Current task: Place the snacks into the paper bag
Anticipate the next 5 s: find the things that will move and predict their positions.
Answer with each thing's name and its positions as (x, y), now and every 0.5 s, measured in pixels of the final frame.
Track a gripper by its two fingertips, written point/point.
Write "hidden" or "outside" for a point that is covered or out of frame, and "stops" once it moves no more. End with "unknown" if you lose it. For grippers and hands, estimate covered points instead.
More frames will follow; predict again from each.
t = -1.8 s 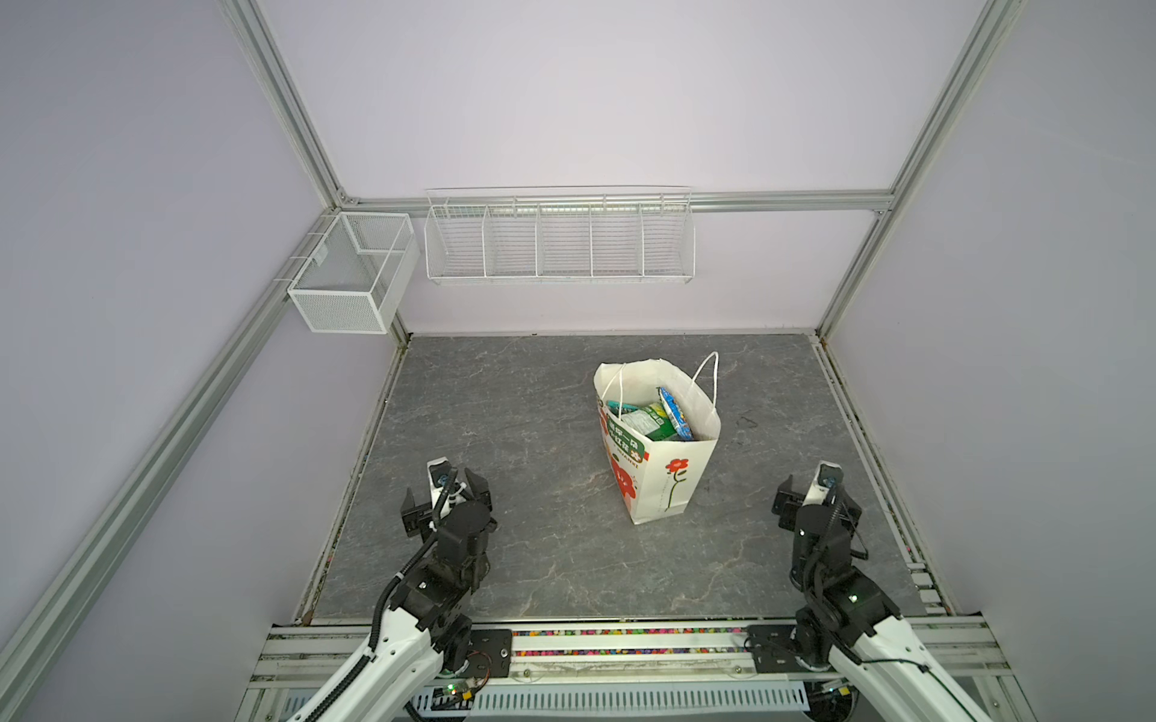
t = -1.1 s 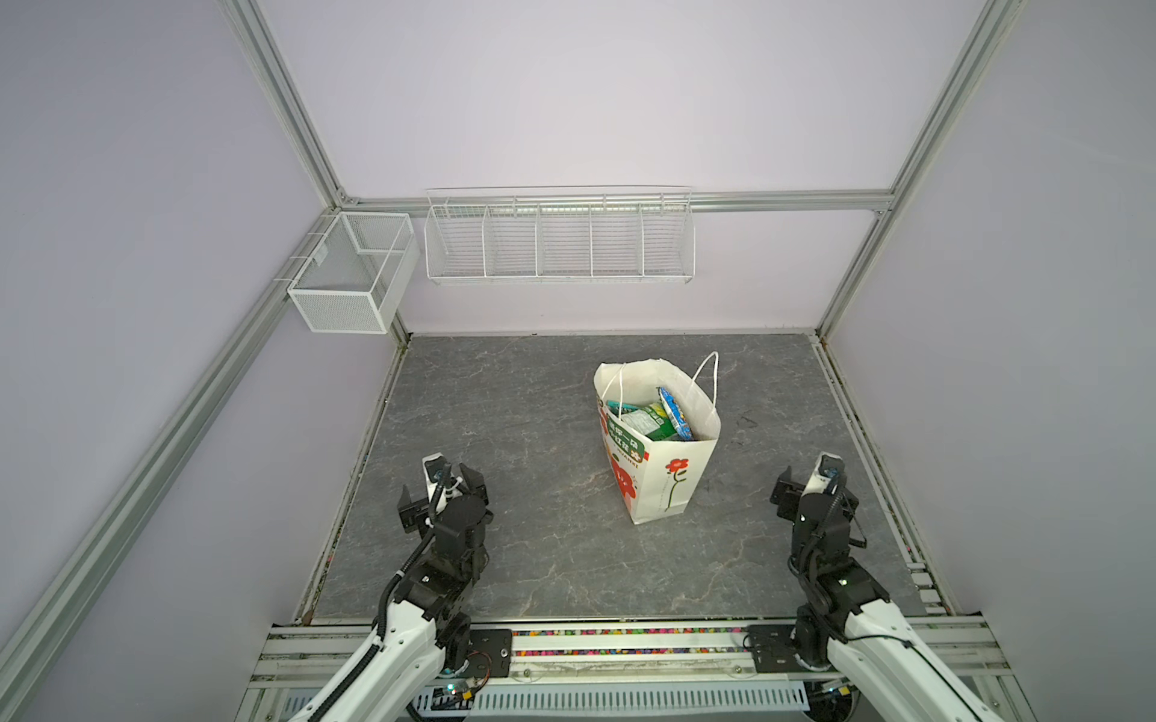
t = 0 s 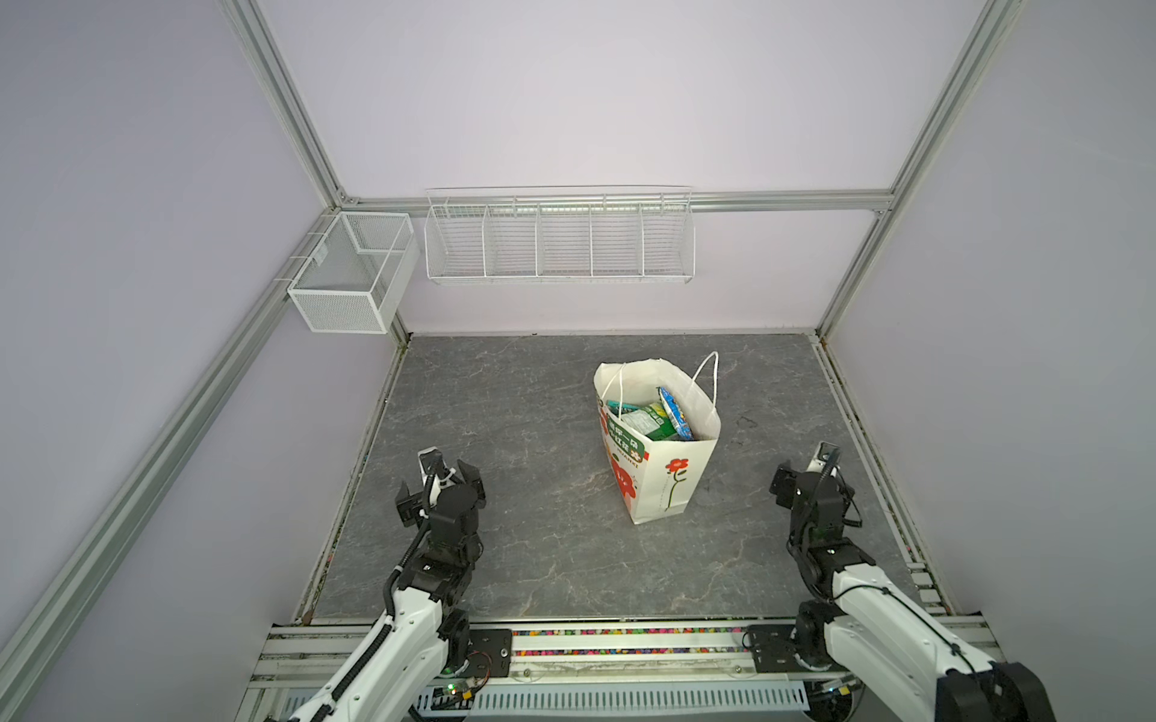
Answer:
left gripper: (403, 480)/(459, 458) (404, 477)/(459, 456) (405, 475)/(459, 453) (406, 469)/(459, 449) (407, 463)/(459, 443) (410, 457)/(459, 437) (411, 451)/(459, 432) (411, 446)/(459, 427) (412, 441)/(459, 423) stops
right gripper: (788, 460)/(838, 475) (786, 456)/(835, 469) (784, 451)/(833, 464) (783, 446)/(830, 458) (781, 440)/(828, 452) (777, 433)/(824, 444) (774, 430)/(821, 440) (771, 426)/(818, 436) (766, 422)/(814, 430) (753, 419)/(803, 421) (755, 419)/(806, 419)

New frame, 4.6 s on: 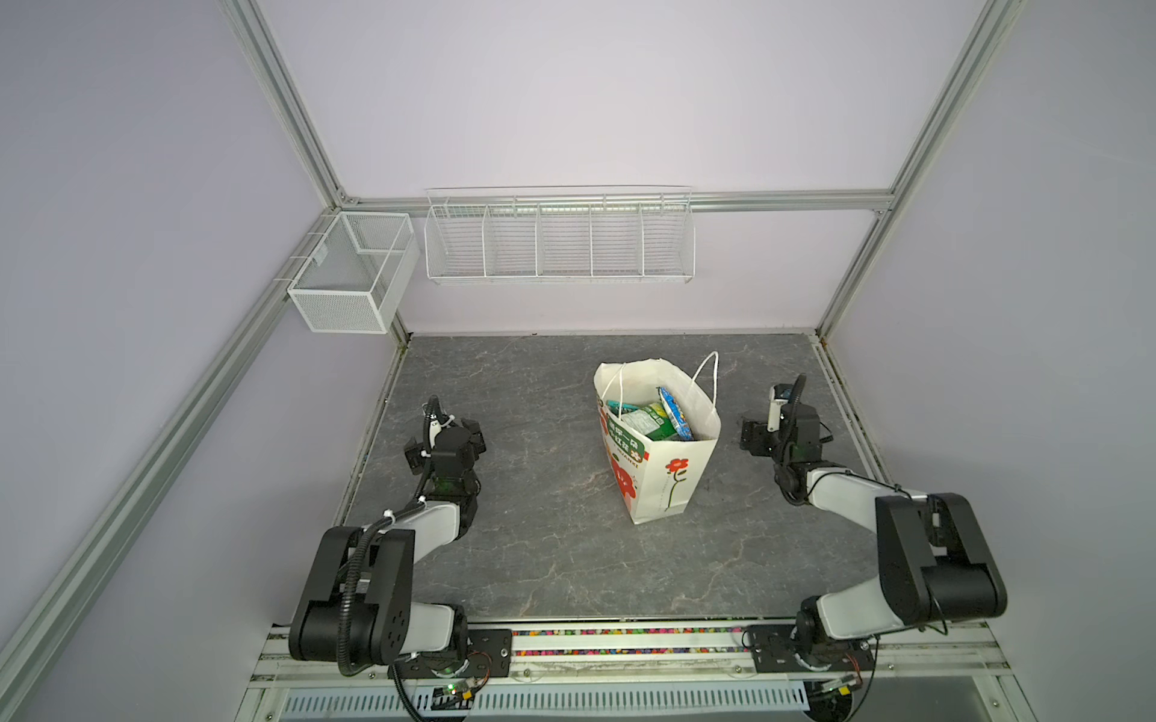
left gripper: (412, 439)/(459, 419) (412, 435)/(459, 415) (410, 434)/(457, 417) (412, 439)/(458, 423) (434, 443)/(483, 433) (441, 442)/(492, 434) (441, 435)/(491, 428) (436, 425)/(485, 419) stops

